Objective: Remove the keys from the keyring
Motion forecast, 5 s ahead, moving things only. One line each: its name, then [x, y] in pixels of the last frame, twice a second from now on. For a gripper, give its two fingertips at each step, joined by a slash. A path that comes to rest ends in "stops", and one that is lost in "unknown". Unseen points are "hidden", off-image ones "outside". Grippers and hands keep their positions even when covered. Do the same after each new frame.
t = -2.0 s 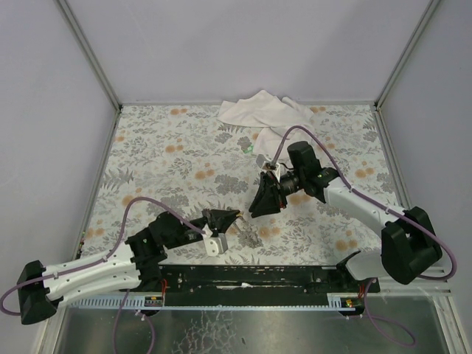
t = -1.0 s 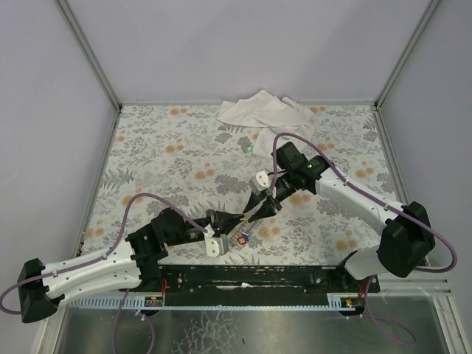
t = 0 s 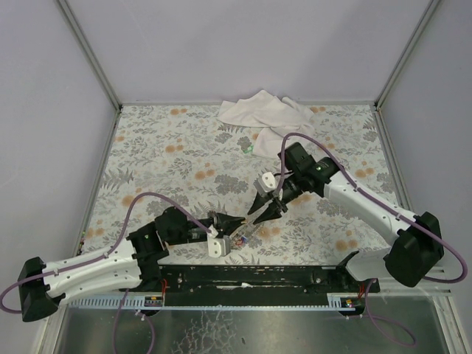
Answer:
large metal keyring: [246, 235] [251, 223] [257, 211] [261, 211] [263, 214] [262, 218] [260, 220] [260, 218] [257, 220] stops
key with yellow tag: [243, 221] [246, 211] [249, 201] [251, 200] [252, 200] [252, 201] [252, 201] [251, 201] [248, 202] [245, 203] [243, 205]
key with blue tag: [243, 239] hidden hidden [248, 216] [247, 215] [246, 215] [245, 216] [245, 217] [241, 214] stops
key with red tag: [239, 242] hidden hidden hidden [246, 215] hidden hidden hidden [240, 215] stops
robot's left gripper: [247, 222]/[247, 223] [256, 213]/[256, 214] [252, 202]/[252, 203] [254, 200]/[254, 201] [254, 200]/[254, 201] [255, 200]/[255, 201] [255, 200]/[255, 201] [253, 200]/[253, 201] [250, 201]/[250, 202] [249, 202]/[249, 203] [244, 205]/[244, 206]
robot's right gripper: [253, 223]/[248, 214] [258, 212]/[254, 204] [261, 204]/[256, 197] [259, 199]/[254, 192] [260, 204]/[255, 198] [257, 207]/[254, 203] [255, 206]/[255, 205] stops

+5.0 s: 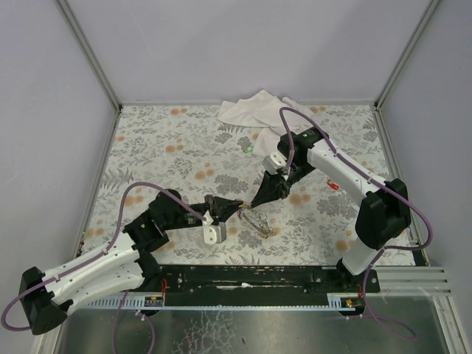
large metal keyring: [257, 222] [255, 220] [253, 218] [253, 214] [253, 212] [251, 213] [249, 217] [249, 219] [253, 221] [257, 225] [255, 227]
key with yellow tag: [243, 205] [243, 204] [241, 202] [240, 198] [238, 196] [237, 195] [238, 196] [240, 199] [242, 203] [242, 208] [242, 211]
key with blue tag: [241, 213] [242, 212] [243, 207] [242, 205] [241, 204] [240, 204] [238, 207] [238, 211] [238, 215] [238, 218] hidden
robot's left gripper: [244, 205]/[244, 206] [246, 203]/[246, 204] [242, 203]/[242, 204] [242, 199]/[242, 200] [239, 195]/[240, 195] [238, 194]/[238, 195] [239, 195]/[239, 196] [243, 197]/[244, 198] [245, 201]/[245, 202] [244, 209]/[244, 210] [245, 212]/[245, 213]

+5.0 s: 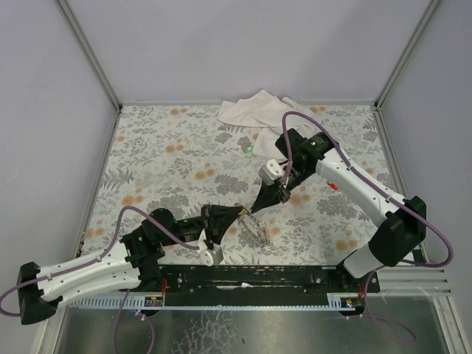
large metal keyring: [255, 227] [259, 226] [258, 221] [255, 219] [255, 223] [255, 222] [256, 220] [256, 217] stops
key with yellow tag: [242, 211] [245, 212] [247, 207] [246, 204] [246, 205] [246, 205] [247, 206] [246, 203] [245, 196] stops
key with blue tag: hidden hidden [240, 219] [240, 224] hidden hidden [239, 222] [242, 221] [246, 210] [241, 206] [242, 205]
key with red tag: hidden hidden [239, 221] [237, 226] hidden hidden [237, 223] [239, 222] [241, 210] hidden hidden
robot's left gripper: [244, 212]/[245, 213] [248, 212]/[248, 213] [249, 206]/[250, 207] [249, 204]/[249, 205] [249, 204]/[249, 205] [249, 205]/[249, 206] [250, 206]/[250, 206] [251, 206]/[251, 207] [244, 189]/[245, 190] [248, 193]/[249, 193] [250, 192]/[250, 193]
robot's right gripper: [251, 211]/[251, 211] [253, 213]/[253, 213] [251, 209]/[250, 208] [255, 208]/[251, 201] [255, 209]/[250, 200] [252, 206]/[248, 198] [252, 207]/[247, 199] [251, 206]/[248, 202] [252, 201]/[249, 193] stops

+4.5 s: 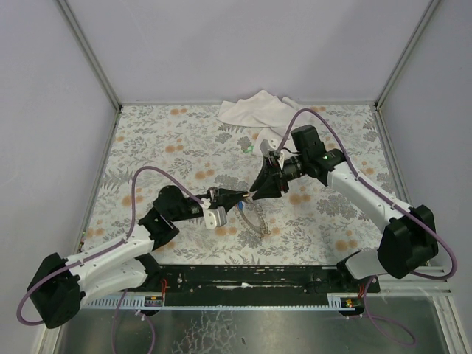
large metal keyring: [254, 217] [255, 215] [255, 213] [254, 213] [257, 205] [255, 198] [255, 202] [256, 207] [257, 212] [258, 217] [259, 224]
key with yellow tag: [246, 195] [246, 195] [247, 195] [247, 193] [250, 185] [250, 182] [248, 184] [249, 189] [250, 194] [250, 201] [252, 208]
key with blue tag: [240, 206] [242, 205] [244, 204] [243, 203] [244, 195] hidden hidden hidden hidden hidden [243, 220]
key with red tag: hidden hidden [242, 204] [241, 206] hidden hidden hidden hidden hidden hidden [242, 220]
robot's left gripper: [249, 193]/[249, 193] [250, 192]/[250, 193] [251, 192]/[251, 193] [249, 190]/[249, 191] [252, 182]/[252, 183] [251, 179]/[252, 179] [249, 182]/[249, 183] [252, 188]/[252, 189] [254, 193]/[254, 194] [251, 203]/[251, 204] [253, 210]/[252, 211]
robot's right gripper: [253, 198]/[250, 191] [252, 199]/[250, 192] [251, 198]/[250, 196] [251, 196]/[251, 196] [254, 189]/[254, 189] [255, 193]/[255, 193] [259, 187]/[258, 179] [257, 192]/[255, 179] [258, 192]/[255, 180] stops

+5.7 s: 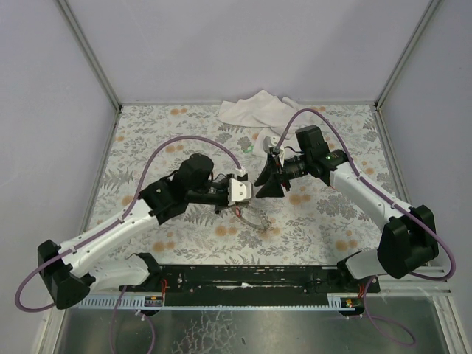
large metal keyring: [254, 217] [255, 210] [255, 206] [254, 204] [252, 203] [251, 202] [254, 200] [256, 198] [254, 198] [252, 194] [251, 190]
key with yellow tag: [243, 203] [244, 199] [246, 192] [246, 186] [246, 181] [248, 181] [249, 179] [251, 178] [251, 178] [245, 176] [240, 173]
key with blue tag: [240, 211] hidden hidden hidden [243, 205] hidden hidden [245, 201] [247, 201] [243, 198] [238, 195]
key with red tag: [237, 212] hidden hidden hidden [237, 207] hidden hidden [241, 203] [243, 203] [239, 199] [235, 196]
robot's left gripper: [249, 202]/[249, 203] [246, 196]/[246, 196] [249, 191]/[249, 192] [247, 179]/[247, 180] [248, 178]/[248, 179] [250, 178]/[250, 179] [253, 176]/[253, 177] [254, 175]/[254, 176] [253, 174]/[253, 175] [251, 173]/[251, 174] [241, 167]/[246, 180]
robot's right gripper: [256, 196]/[254, 185] [256, 196]/[254, 185] [257, 193]/[256, 180] [260, 171]/[260, 168] [257, 175]/[256, 173] [254, 187]/[252, 176] [252, 184]/[249, 173] [249, 182]/[246, 172] [246, 182]/[244, 178] stops

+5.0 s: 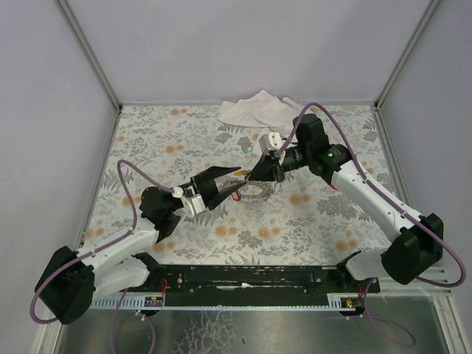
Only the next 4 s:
key with blue tag: [238, 195] [240, 185] [241, 177] [244, 177] [246, 177] [247, 175] [248, 173] [244, 180] [239, 188]
key with red tag: [235, 196] hidden hidden hidden hidden hidden hidden hidden [244, 176]
robot's left gripper: [241, 167]/[246, 180] [227, 170]/[233, 182] [239, 172]/[244, 183] [244, 172]/[246, 177] [246, 171]/[248, 176] stops

